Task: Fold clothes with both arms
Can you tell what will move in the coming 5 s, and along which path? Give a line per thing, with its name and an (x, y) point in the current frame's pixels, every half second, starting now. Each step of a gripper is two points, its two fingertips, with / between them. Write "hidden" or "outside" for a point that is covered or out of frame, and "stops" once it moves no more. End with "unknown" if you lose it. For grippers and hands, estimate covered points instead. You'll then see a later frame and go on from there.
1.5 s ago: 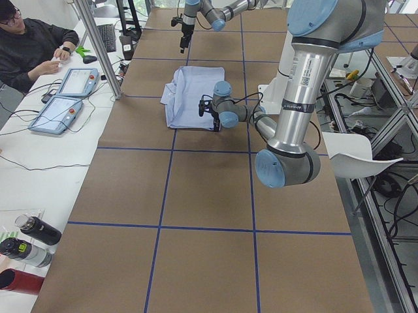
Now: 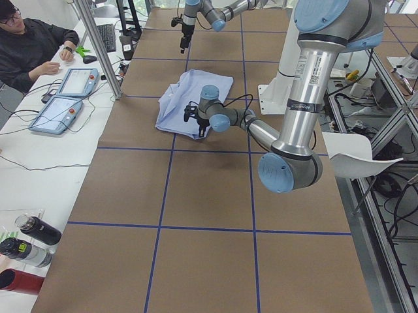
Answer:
light blue shirt: (193, 104) (189, 107) (184, 110) stops
robot's left gripper: (202, 136)/(202, 136) (174, 143)/(174, 143) (153, 141)/(153, 141) (144, 134)/(145, 133) (149, 135)/(154, 125) (161, 130)/(166, 117) (190, 120)/(191, 106) (218, 113)/(216, 99) (233, 114)/(228, 101) (236, 115)/(229, 103) (236, 115)/(230, 104)
robot's right gripper: (182, 54)/(187, 49) (182, 54)/(186, 49) (183, 54)/(186, 49) (183, 54)/(186, 49) (183, 57)/(187, 53) (188, 69)/(194, 64) (189, 73)/(196, 68) (184, 65)/(188, 59) (182, 61)/(185, 55) stops

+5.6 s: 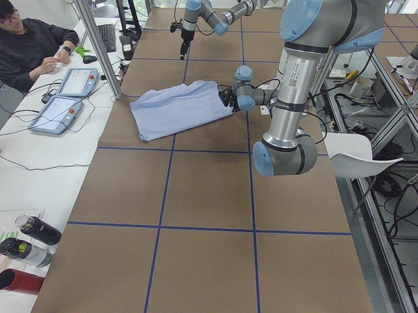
robot's left gripper: (234, 111)/(231, 106) (233, 112)/(231, 107) (232, 109)/(232, 109) (235, 106)/(235, 106) (238, 117)/(238, 117) (239, 120)/(239, 120) (239, 116)/(238, 108) (234, 111)/(233, 96) (226, 116)/(227, 101) (221, 121)/(224, 106) (221, 120)/(224, 105)
robot's right gripper: (182, 60)/(185, 54) (182, 60)/(185, 54) (182, 60)/(185, 54) (184, 59)/(187, 53) (185, 60)/(188, 54) (187, 60)/(189, 55) (189, 62)/(192, 57) (184, 70)/(187, 64) (175, 82)/(178, 73) (175, 94)/(175, 84) (174, 100)/(172, 88)

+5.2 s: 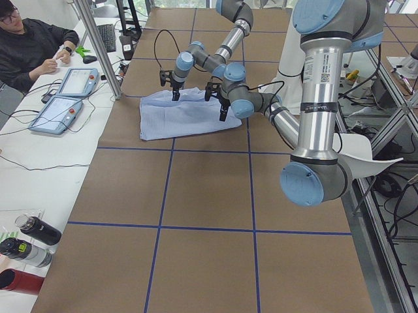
robot's left gripper: (221, 120)/(224, 105) (221, 119)/(224, 104) (221, 119)/(224, 103) (222, 117)/(225, 102) (223, 117)/(225, 101) (223, 117)/(225, 101) (223, 117)/(225, 102) (223, 117)/(225, 102) (225, 113)/(225, 97) (234, 110)/(229, 95) (239, 111)/(231, 98)
robot's right gripper: (174, 101)/(172, 88) (173, 105)/(171, 92) (172, 102)/(170, 89) (173, 88)/(169, 75) (173, 80)/(170, 68) (184, 93)/(183, 82) (192, 95)/(190, 83) (194, 85)/(191, 73) (192, 75)/(192, 65) (201, 79)/(206, 74) (209, 84)/(217, 81)

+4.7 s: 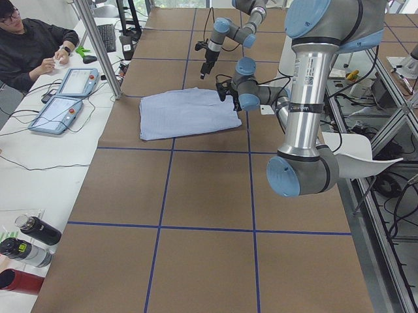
robot's left gripper: (236, 110)/(230, 96) (240, 112)/(232, 99) (241, 112)/(233, 99) (241, 112)/(233, 99) (241, 112)/(233, 99) (241, 112)/(233, 99) (241, 112)/(233, 99) (241, 112)/(233, 99) (247, 116)/(237, 104) (246, 123)/(237, 113) (242, 126)/(236, 119)
robot's right gripper: (205, 81)/(211, 77) (211, 86)/(219, 83) (218, 90)/(226, 88) (222, 92)/(228, 90) (223, 93)/(229, 90) (223, 94)/(229, 92) (223, 96)/(227, 94) (225, 94)/(225, 94) (225, 91)/(225, 91) stops

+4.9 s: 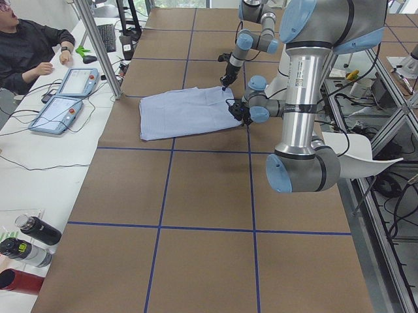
light blue shirt: (189, 113) (189, 113) (190, 112) (190, 111) (195, 108) (202, 105) (208, 101) (207, 100) (202, 99) (198, 98) (198, 98)
robot's left gripper: (243, 125)/(236, 118) (242, 127)/(236, 121) (240, 121)/(238, 119) (239, 117)/(239, 117) (243, 102)/(243, 102) (256, 82)/(256, 81) (232, 87)/(231, 86) (209, 92)/(208, 92) (198, 101)/(198, 101) (188, 108)/(188, 108) (183, 107)/(182, 100)
robot's right gripper: (224, 90)/(224, 90) (224, 90)/(224, 90) (224, 90)/(224, 90) (225, 87)/(225, 87) (237, 78)/(237, 78) (249, 63)/(249, 63) (230, 64)/(230, 64) (210, 69)/(210, 68) (198, 77)/(198, 77) (190, 80)/(191, 79) (178, 81)/(184, 78)

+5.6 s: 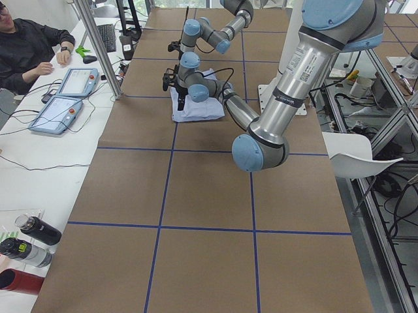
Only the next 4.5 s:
robot's left gripper: (178, 113)/(180, 99) (172, 134)/(179, 120) (170, 170)/(181, 154) (183, 209)/(189, 187) (193, 216)/(196, 193) (201, 217)/(205, 194) (202, 213)/(206, 190) (202, 213)/(206, 190) (202, 213)/(206, 190) (205, 216)/(209, 193)
robot's right gripper: (178, 80)/(185, 74) (179, 54)/(181, 45) (186, 21)/(185, 15) (204, 7)/(203, 1) (208, 6)/(207, 1) stops

